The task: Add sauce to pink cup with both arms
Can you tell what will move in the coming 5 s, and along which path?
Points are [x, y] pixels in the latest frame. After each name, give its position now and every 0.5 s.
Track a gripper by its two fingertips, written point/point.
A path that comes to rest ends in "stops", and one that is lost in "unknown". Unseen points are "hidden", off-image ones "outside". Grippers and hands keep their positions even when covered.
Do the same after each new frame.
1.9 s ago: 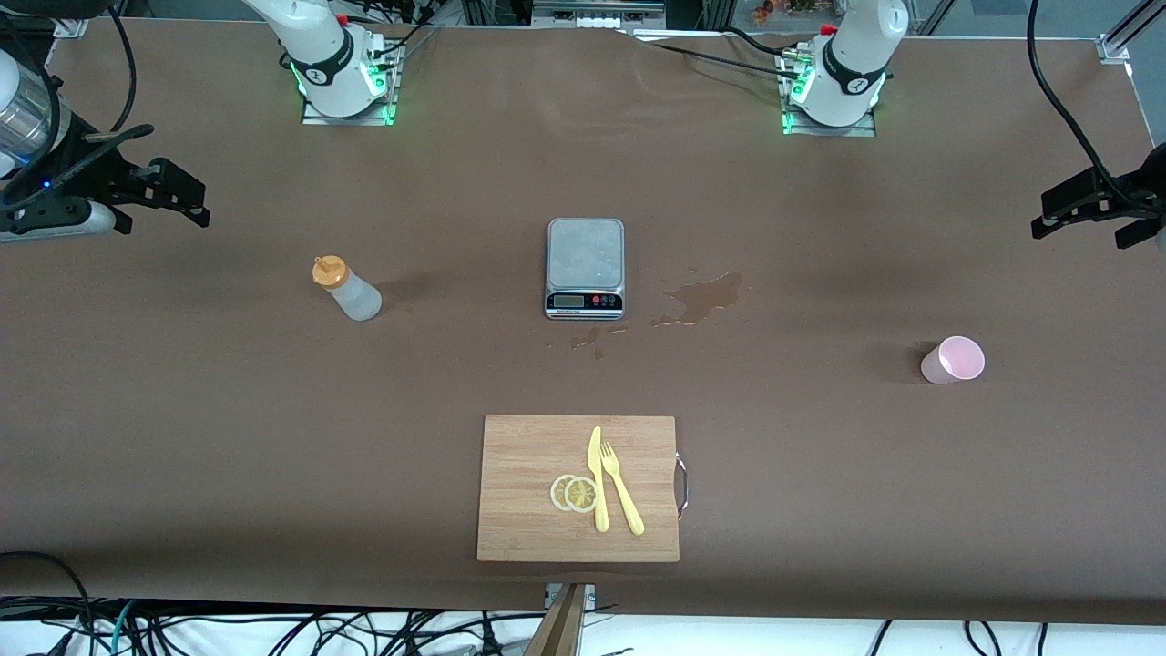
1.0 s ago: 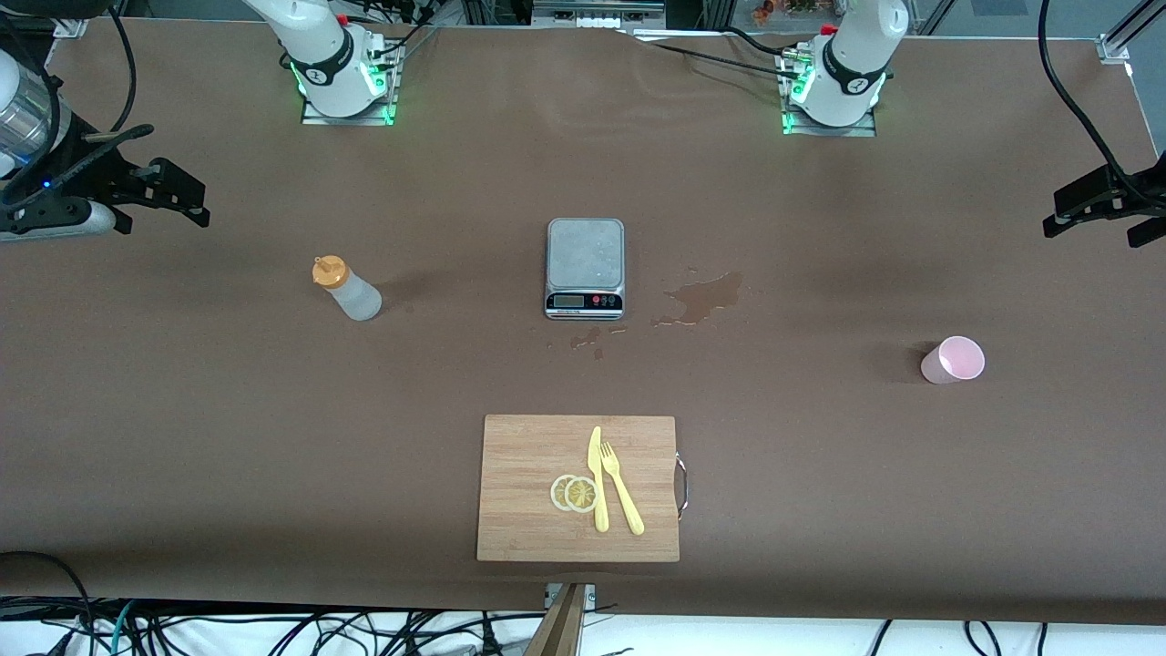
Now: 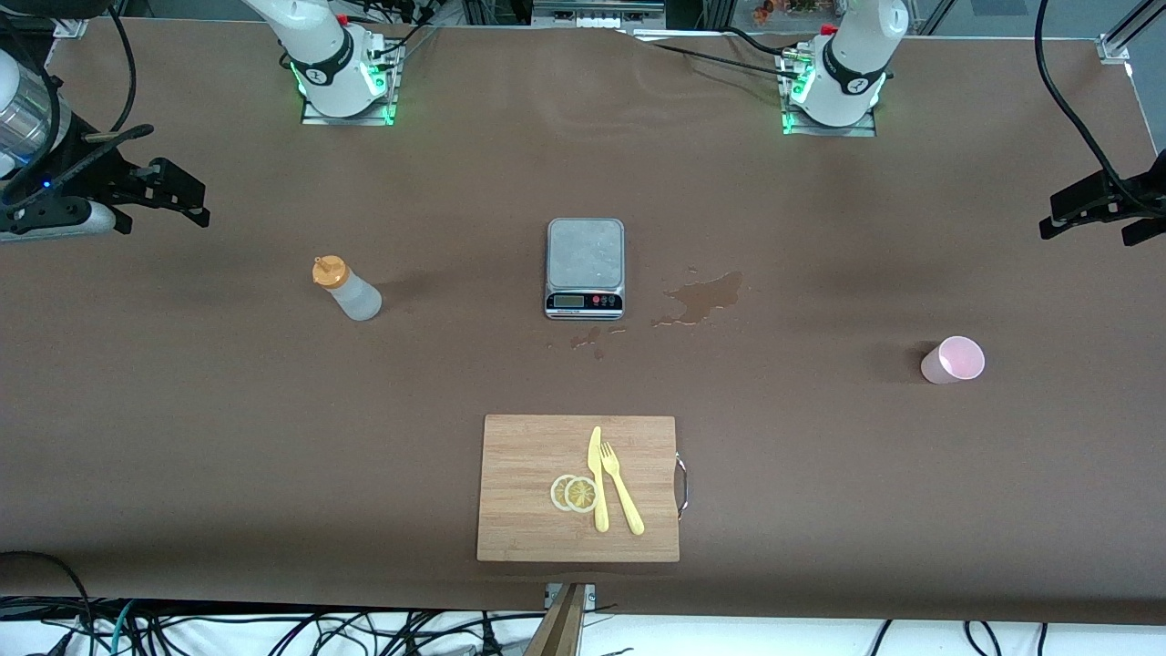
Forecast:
pink cup: [953, 359] [953, 359] [953, 359] [953, 359] [953, 359] [953, 359] [953, 359] [958, 353] [868, 332] [715, 284] [599, 239]
robot's left gripper: [1045, 231]/[1122, 236] [1055, 231]/[1131, 235] [1076, 245]/[1148, 243] [1060, 303]/[1123, 297] [1005, 353]/[1057, 347] [970, 352]/[1014, 349] [965, 355]/[975, 354] [981, 352]/[982, 352] [891, 332]/[893, 331] [730, 278]/[732, 277] [607, 234]/[609, 233]

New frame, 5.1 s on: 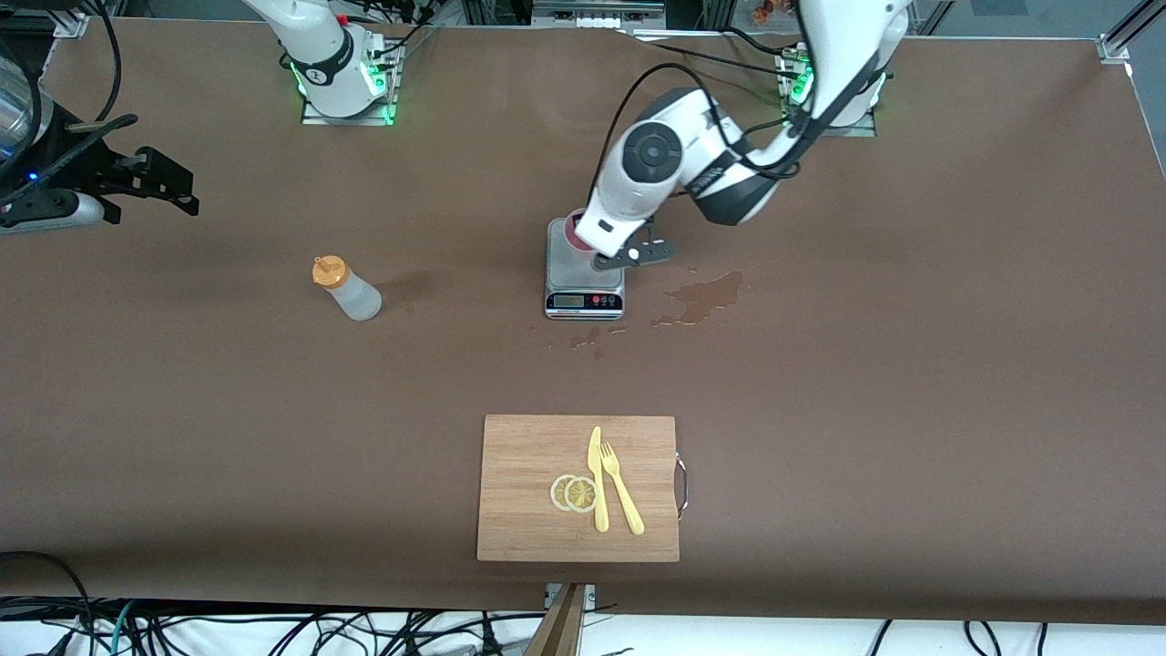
robot's left gripper: [602, 231]/[604, 231] [601, 240]/[609, 238] [591, 245]/[632, 234] [663, 239]/[720, 222] [859, 301]/[916, 275] [1004, 317]/[1056, 288] [995, 294]/[1055, 269] [992, 289]/[1056, 277] [1005, 262]/[1072, 252] [993, 254]/[1061, 245] [995, 256]/[1062, 247]
robot's right gripper: [120, 217]/[192, 209] [154, 228]/[220, 211] [197, 263]/[255, 234] [244, 280]/[284, 236] [247, 278]/[267, 225] [260, 283]/[262, 229] [290, 294]/[286, 246] [324, 303]/[319, 258] [338, 312]/[334, 266] [358, 307]/[355, 273] [361, 299]/[360, 280]

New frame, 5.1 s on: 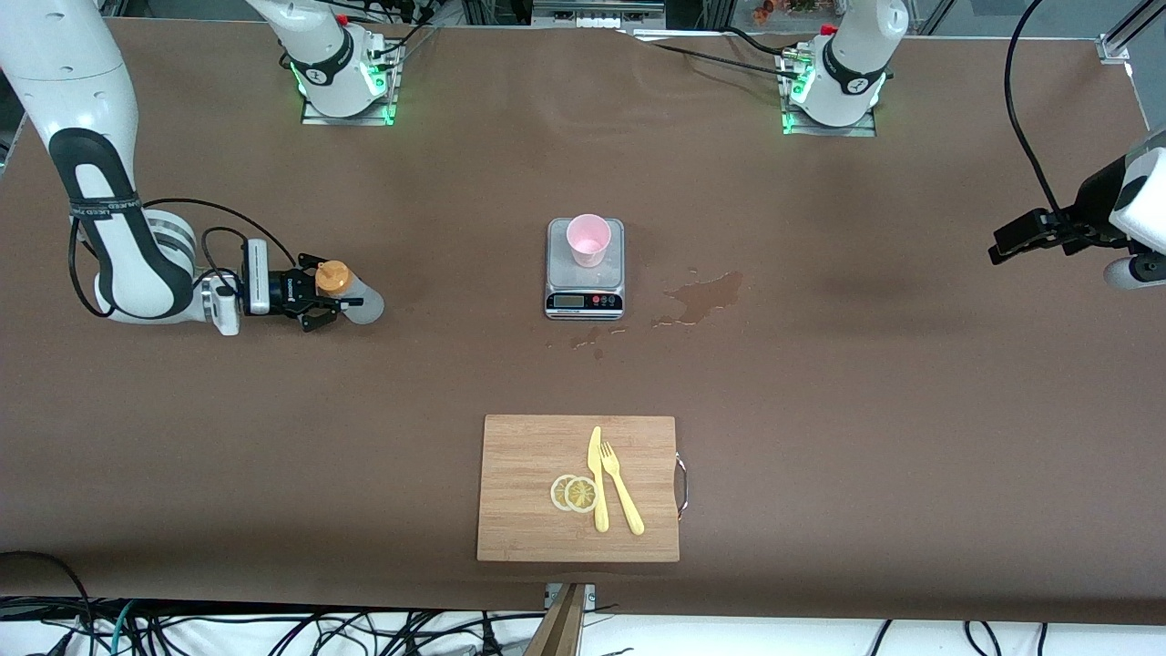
sauce bottle with orange cap: [350, 293] [353, 311] [379, 307] [409, 299] [440, 285] [461, 264] [474, 253] [486, 248] [496, 244] [507, 239] [510, 235]
robot's right gripper: [361, 300]/[360, 282] [362, 321]/[362, 302] [391, 319]/[390, 298] [416, 315]/[415, 294] [445, 298]/[444, 277] [463, 275]/[462, 254] [472, 268]/[472, 247] [485, 262]/[485, 241] [490, 258]/[490, 239] [496, 252]/[496, 233] [499, 249]/[500, 230]

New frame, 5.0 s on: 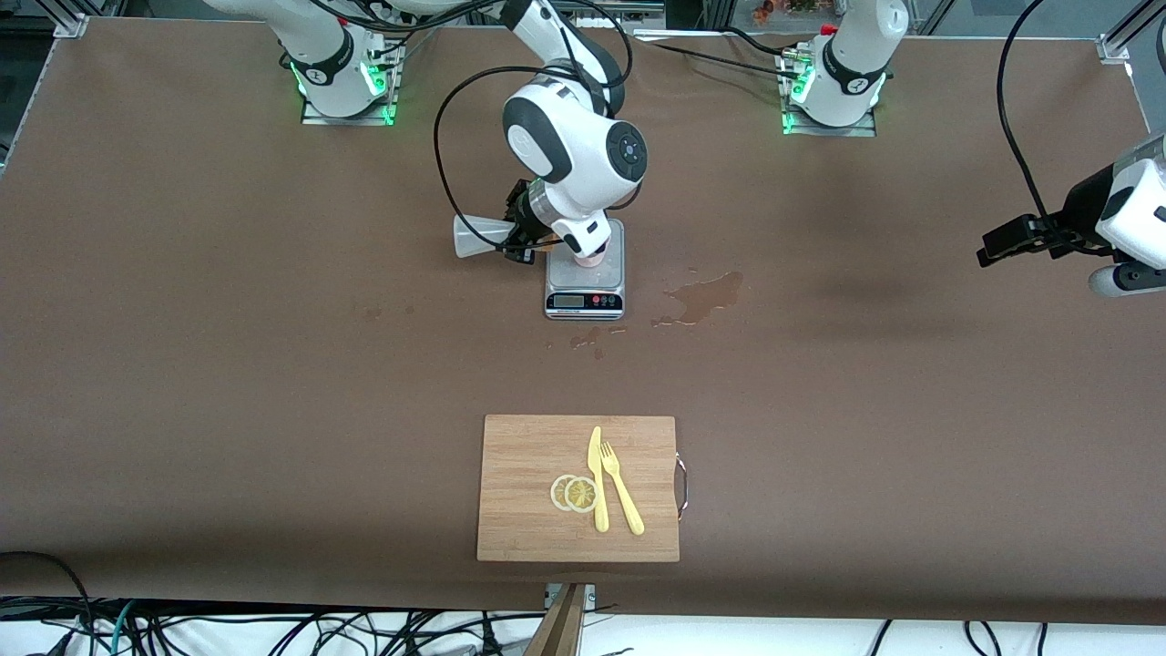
sauce bottle with orange cap: [510, 235] [512, 232] [514, 228] [517, 225] [519, 224] [514, 224] [483, 234] [438, 248] [379, 268] [320, 288] [279, 301]
robot's right gripper: [499, 249]/[500, 230] [498, 242]/[499, 224] [501, 241]/[502, 222] [503, 241]/[504, 224] [504, 240]/[505, 224] [509, 236]/[512, 219] [486, 248]/[492, 230] [442, 261]/[448, 241] [385, 280]/[389, 259] [335, 301]/[335, 280] [293, 308]/[292, 289]

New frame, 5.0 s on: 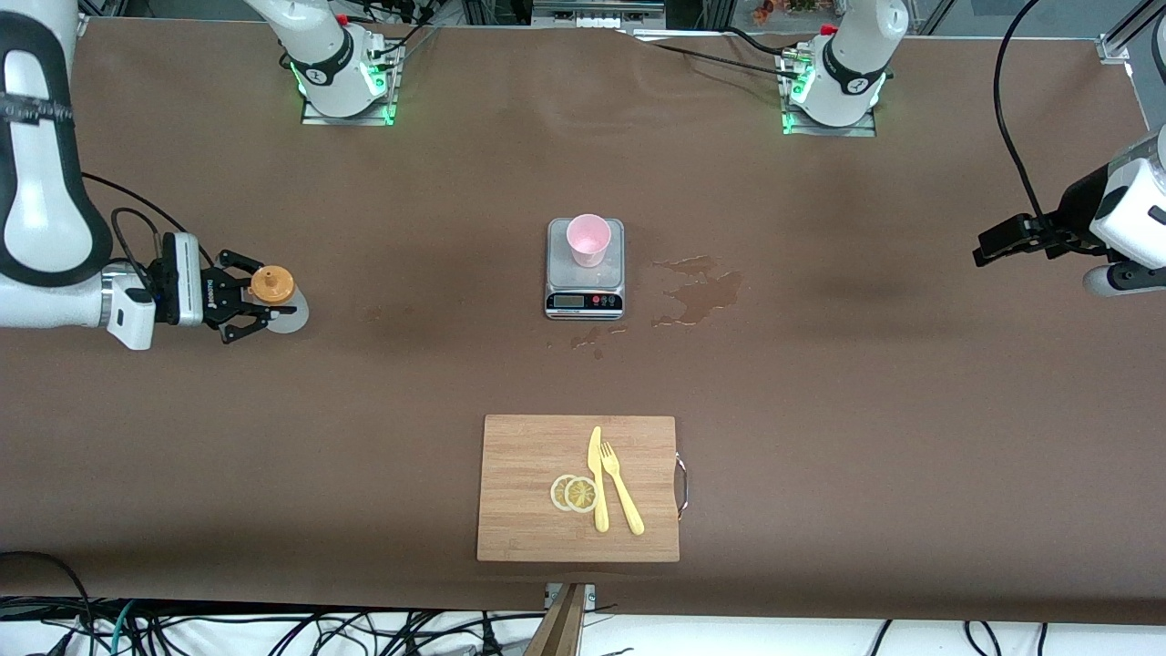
sauce bottle with orange cap: [279, 301] [306, 313] [318, 313] stops
robot's right gripper: [293, 308]/[292, 289] [318, 318]/[316, 301] [332, 324]/[329, 298] [320, 336]/[315, 289] [268, 323]/[260, 275] [185, 297]/[183, 241] [130, 265]/[149, 204] [118, 244]/[165, 194] [137, 232]/[201, 204] [151, 220]/[223, 208] [139, 224]/[213, 213]

